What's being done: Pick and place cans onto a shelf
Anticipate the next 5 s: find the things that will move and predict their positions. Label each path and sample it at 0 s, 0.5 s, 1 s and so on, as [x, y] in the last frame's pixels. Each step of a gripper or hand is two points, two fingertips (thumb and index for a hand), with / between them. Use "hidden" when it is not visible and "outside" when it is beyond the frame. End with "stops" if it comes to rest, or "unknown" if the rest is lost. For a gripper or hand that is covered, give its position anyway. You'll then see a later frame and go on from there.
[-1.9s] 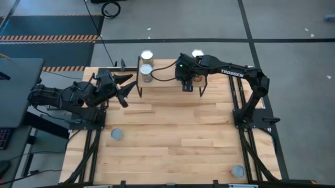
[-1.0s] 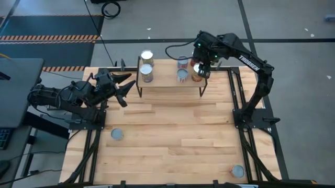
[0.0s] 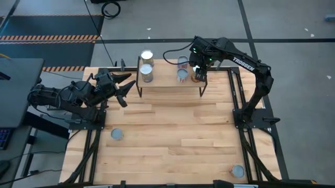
robot's left gripper: [132, 74]/[136, 80] [131, 73]/[135, 79] [130, 69]/[134, 75] [130, 69]/[134, 75] [130, 69]/[134, 75] [130, 69]/[134, 75] [130, 70]/[134, 75] [130, 70]/[134, 75] [130, 69]/[134, 75] [133, 75]/[135, 82] [135, 84]/[136, 92]
robot's right gripper: [197, 73]/[198, 67] [190, 61]/[193, 54] [174, 57]/[178, 53] [173, 59]/[178, 56] [176, 65]/[180, 60] [174, 66]/[178, 62] [174, 65]/[178, 61] [178, 64]/[182, 59] [177, 63]/[181, 58] [168, 59]/[171, 53] [189, 112]/[190, 104]

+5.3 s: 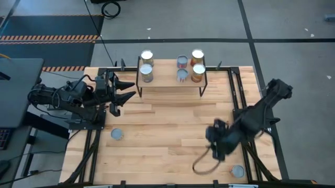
small can with orange label: [237, 171] hidden hidden hidden hidden [230, 164] hidden hidden hidden hidden hidden
robot's right gripper: [206, 145]/[206, 138] [228, 179]/[228, 169] [243, 183]/[240, 166] [240, 177]/[237, 162] [212, 159]/[211, 150] [230, 176]/[227, 166] [247, 179]/[243, 164] [249, 174]/[245, 159] [232, 169]/[230, 159] [199, 145]/[202, 135] [173, 122]/[177, 114]

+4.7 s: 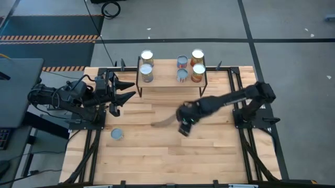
small can with orange label: hidden hidden [163, 118] [163, 119] [160, 120] [160, 120] [161, 120] [162, 121] [162, 121] [165, 108] [168, 83]
robot's left gripper: [135, 84]/[136, 92] [135, 84]/[135, 91] [135, 84]/[135, 91] [141, 110]/[140, 118] [133, 123]/[133, 128] [138, 121]/[139, 132] [152, 116]/[155, 127] [162, 115]/[165, 126] [161, 116]/[165, 127] [167, 111]/[170, 121] [165, 73]/[169, 82]
robot's right gripper: [184, 130]/[188, 122] [169, 123]/[173, 115] [162, 122]/[167, 112] [173, 120]/[171, 109] [166, 119]/[166, 107] [184, 114]/[188, 102] [188, 107]/[193, 95] [190, 107]/[194, 94] [192, 110]/[196, 98] [194, 109]/[199, 97] [194, 106]/[200, 95]

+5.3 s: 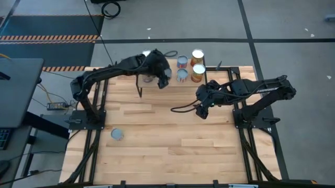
robot's left gripper: [166, 69]/[169, 78] [167, 71]/[170, 81] [166, 71]/[169, 81] [165, 68]/[169, 81] [164, 63]/[169, 76] [148, 98]/[151, 113] [111, 131]/[113, 146] [111, 130]/[112, 143] [119, 127]/[121, 140] [127, 123]/[129, 132] [148, 89]/[152, 99]
robot's right gripper: [194, 106]/[199, 94] [193, 107]/[199, 95] [193, 107]/[198, 95] [193, 107]/[198, 95] [192, 107]/[198, 95] [190, 106]/[196, 94] [187, 105]/[193, 94] [187, 107]/[193, 96] [187, 107]/[193, 96] [187, 105]/[193, 94] [189, 95]/[194, 83]

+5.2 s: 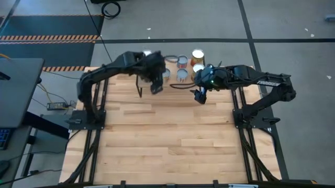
hand on the left: outside outside [151, 182]/[145, 169] [150, 177]/[149, 163] [149, 175]/[147, 161] [149, 175]/[148, 160] [149, 175]/[147, 160] [148, 174]/[147, 159] [148, 172]/[146, 157] stops
robot's left gripper: [156, 76]/[160, 86] [160, 56]/[167, 63] [162, 52]/[167, 59] [164, 54]/[167, 63] [163, 55]/[166, 64] [164, 55]/[166, 63] [163, 54]/[166, 65] [164, 49]/[168, 60] [161, 46]/[165, 56] [163, 50]/[167, 60] [162, 49]/[166, 58]
robot's right gripper: [190, 92]/[195, 80] [190, 85]/[194, 72] [186, 77]/[192, 66] [185, 69]/[193, 60] [185, 67]/[193, 58] stops

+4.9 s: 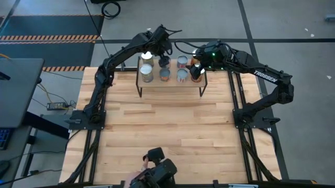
robot's left gripper: [163, 50]/[167, 59] [159, 47]/[163, 56] [159, 46]/[163, 56] [165, 52]/[169, 59] [174, 76]/[174, 76] [178, 118]/[178, 118] [192, 133]/[192, 134] [175, 103]/[175, 103] [134, 108]/[134, 108] [132, 112]/[132, 113] [122, 111]/[121, 113]
robot's right gripper: [186, 66]/[193, 58] [186, 66]/[193, 58] [186, 66]/[194, 57] [188, 65]/[193, 53] [208, 78]/[208, 77] [215, 97]/[214, 95] [208, 100]/[208, 98] [219, 98]/[219, 95] [217, 101]/[217, 98] [213, 104]/[213, 102] [208, 108]/[208, 106]

